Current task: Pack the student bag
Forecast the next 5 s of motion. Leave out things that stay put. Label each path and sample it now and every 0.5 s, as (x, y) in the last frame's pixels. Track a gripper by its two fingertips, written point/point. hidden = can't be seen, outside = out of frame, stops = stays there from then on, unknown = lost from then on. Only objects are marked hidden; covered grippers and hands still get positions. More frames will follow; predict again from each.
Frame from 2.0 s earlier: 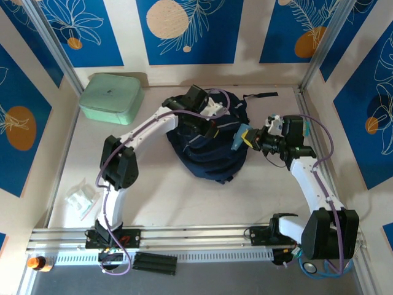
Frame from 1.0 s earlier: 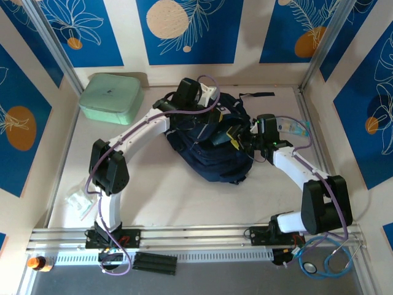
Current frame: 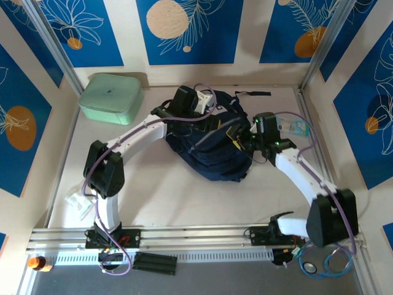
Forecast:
robot's left gripper: (215, 124)/(219, 124) (187, 136)/(198, 134) (185, 145)/(191, 142) (196, 141)/(196, 141) (202, 139)/(202, 139) (206, 139)/(206, 139) (206, 138)/(206, 138) (207, 138)/(207, 138) (207, 138)/(207, 138) (206, 139)/(206, 139) (196, 139)/(199, 136)
robot's right gripper: (229, 133)/(235, 141) (242, 140)/(252, 150) (237, 142)/(247, 151) (230, 140)/(240, 148) (226, 132)/(235, 138) (234, 132)/(247, 136) (212, 155)/(221, 155) (213, 151)/(219, 152) (217, 151)/(219, 151) (233, 156)/(234, 156) (228, 152)/(228, 152)

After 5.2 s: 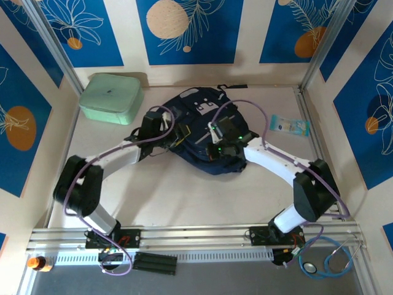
navy blue backpack: (206, 130) (192, 133) (192, 134) (194, 133) (199, 132) (193, 132) (194, 132) (195, 131) (197, 129) stops
robot's left gripper: (183, 138)/(189, 132) (165, 146)/(170, 140) (169, 145)/(169, 144) (170, 145)/(170, 145) (167, 135)/(170, 132) (154, 136)/(161, 130) (168, 141)/(170, 139) (169, 141)/(169, 141) (179, 141)/(179, 141) (162, 136)/(177, 130) (105, 145)/(128, 140)
robot's right gripper: (211, 152)/(211, 152) (181, 155)/(181, 155) (179, 156)/(180, 156) (213, 149)/(213, 149) (210, 156)/(210, 156) (182, 154)/(182, 154) (180, 154)/(180, 154) (201, 156)/(201, 156) (217, 141)/(218, 141) (229, 117)/(250, 119) (265, 135)/(286, 143)

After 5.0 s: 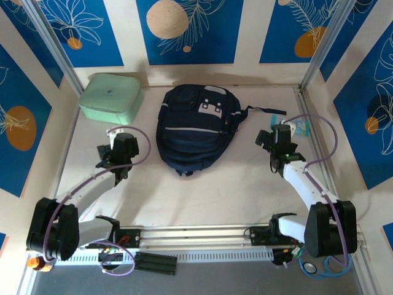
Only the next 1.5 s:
robot's left gripper: (105, 146)/(128, 141) (103, 148)/(126, 145) (113, 143)/(135, 143) (113, 141)/(135, 141)
robot's right gripper: (265, 135)/(286, 144) (260, 141)/(281, 145) (250, 138)/(270, 138) (250, 137)/(270, 138)

